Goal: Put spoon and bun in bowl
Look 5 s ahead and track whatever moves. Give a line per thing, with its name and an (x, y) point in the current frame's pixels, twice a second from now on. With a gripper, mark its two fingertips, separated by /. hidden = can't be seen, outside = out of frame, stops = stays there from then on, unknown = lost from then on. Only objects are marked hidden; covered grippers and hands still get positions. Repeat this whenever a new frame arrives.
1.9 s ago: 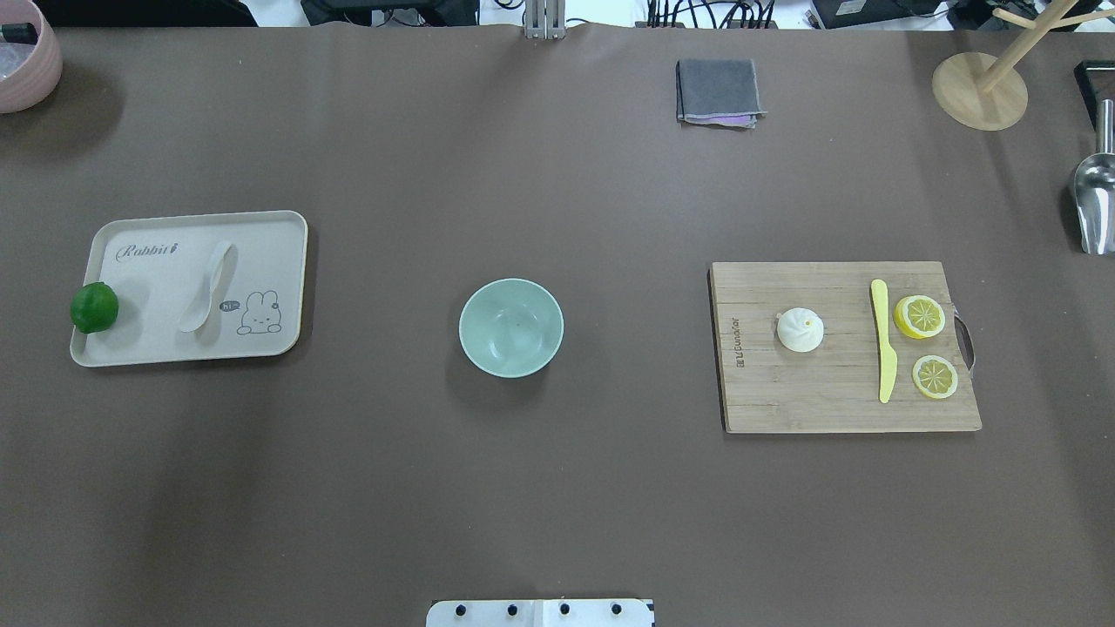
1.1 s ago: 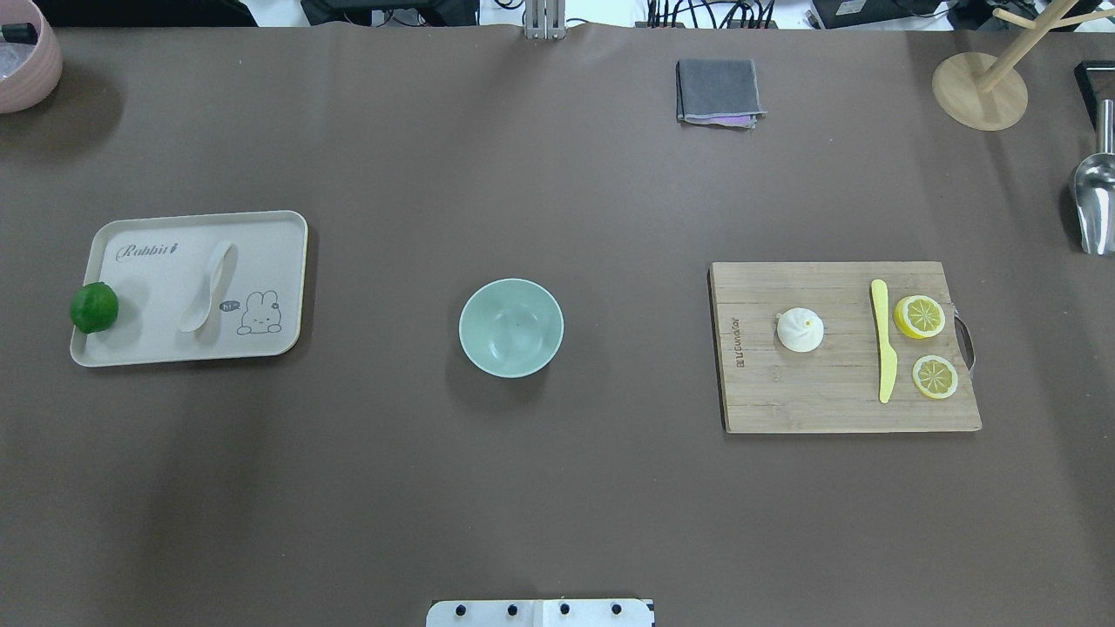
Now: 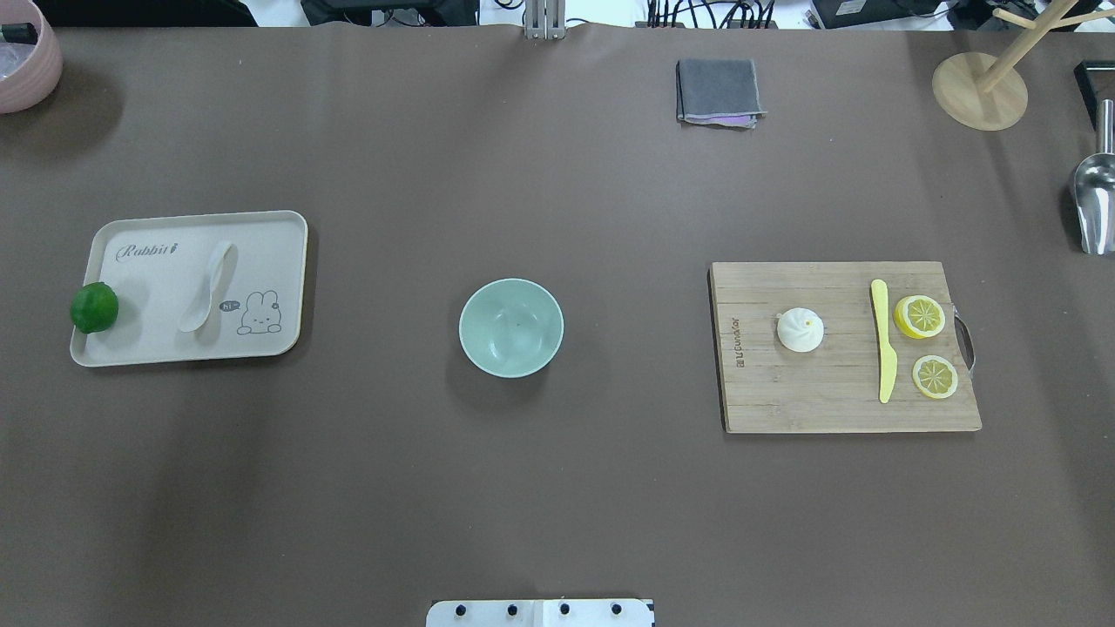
robot's left gripper: outside outside outside outside outside (19, 181)/(80, 193) (114, 208)/(176, 218) (173, 240)/(232, 249) (189, 252)/(242, 261) (194, 258)/(236, 265) (186, 267)/(221, 273)
robot's right gripper: outside outside outside outside outside outside outside outside (1049, 209)/(1107, 210) (1019, 202)/(1077, 203) (1015, 202)/(1073, 203)

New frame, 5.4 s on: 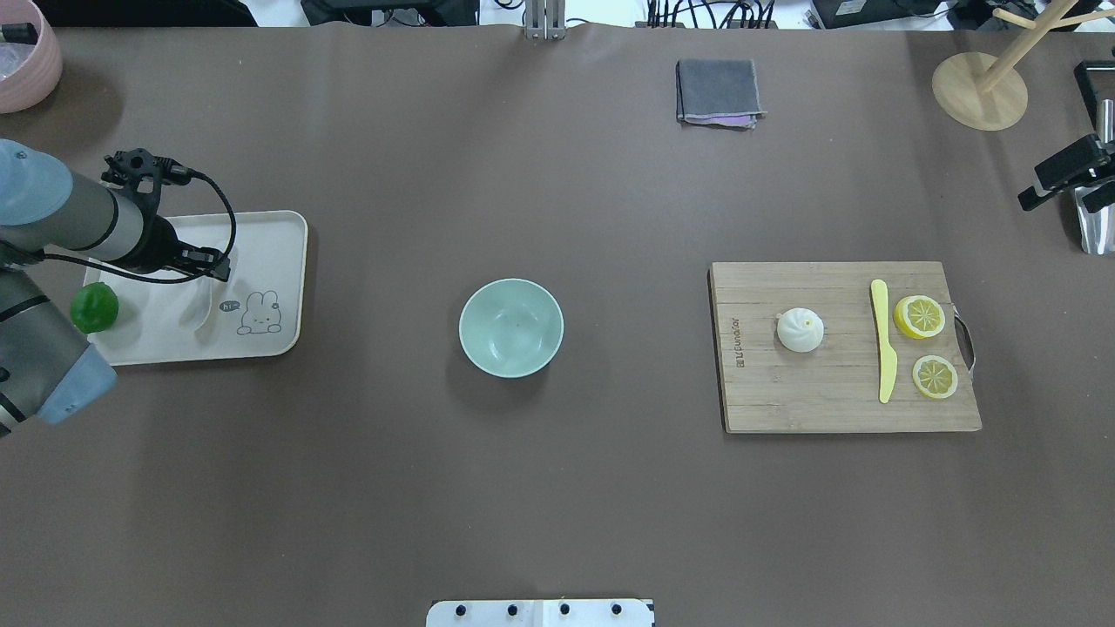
white ceramic spoon: (206, 289) (211, 303) (236, 281) (299, 247) (365, 233) (397, 241) (429, 255) (464, 277) (496, 306) (513, 321) (513, 318)
white steamed bun: (800, 329) (800, 329) (800, 329) (800, 329) (800, 329) (801, 329) (795, 328) (774, 316) (742, 295) (712, 279) (621, 273)
robot's left gripper: (193, 269)/(225, 275) (209, 273)/(222, 276) (228, 256)/(238, 258) (309, 209)/(320, 208) (367, 201)/(378, 199) (399, 211)/(410, 209) (416, 223)/(427, 221) (474, 244)/(485, 242) (495, 277)/(506, 275) (482, 284)/(521, 277) (347, 218)/(416, 225)
robot's right gripper: (1015, 203)/(1074, 204) (1015, 204)/(1074, 206) (975, 198)/(1036, 203) (861, 219)/(924, 223) (768, 293)/(830, 295) (771, 326)/(831, 326) (780, 330)/(805, 330) (755, 310)/(773, 310) (726, 289)/(736, 289) (704, 275)/(714, 276) (614, 266)/(624, 267)

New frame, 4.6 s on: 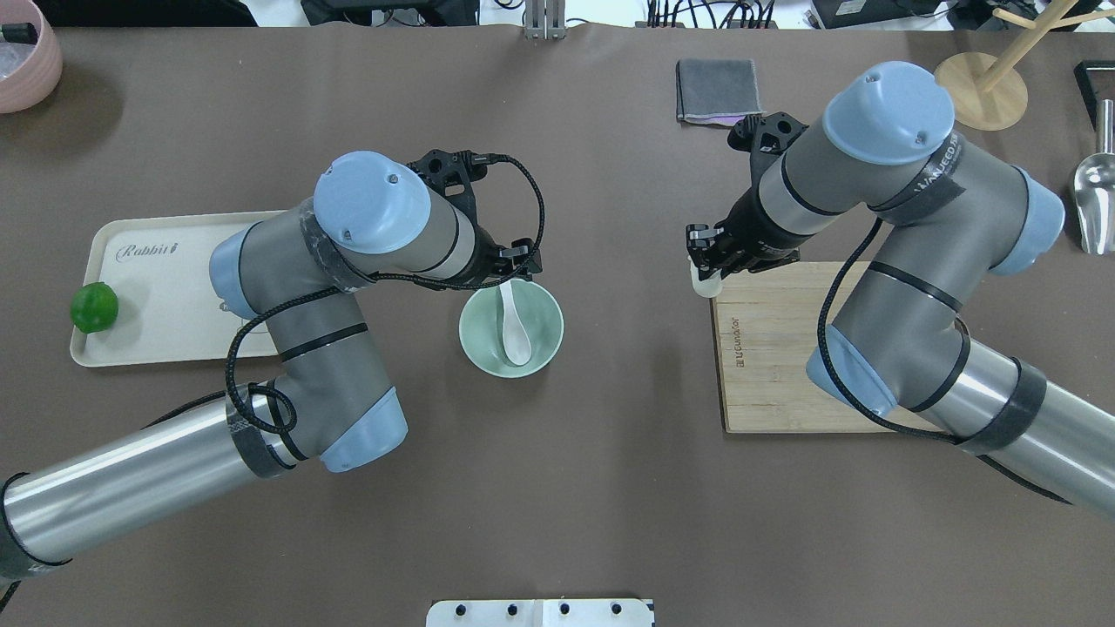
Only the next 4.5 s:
white steamed bun: (707, 277) (607, 272) (554, 305) (519, 333) (511, 338) (504, 344) stops
robot's left gripper: (472, 280)/(520, 273) (322, 206)/(391, 216) (224, 164)/(296, 176) (214, 161)/(286, 174) (214, 164)/(286, 177) (204, 166)/(276, 178) (73, 174)/(152, 184) outside outside outside
robot's right gripper: (695, 273)/(705, 274) (598, 266)/(609, 267) (533, 304)/(544, 304) (501, 324)/(528, 325) (469, 317)/(537, 321) (544, 270)/(613, 271) (784, 235)/(849, 223) (1017, 219)/(1082, 202) outside outside

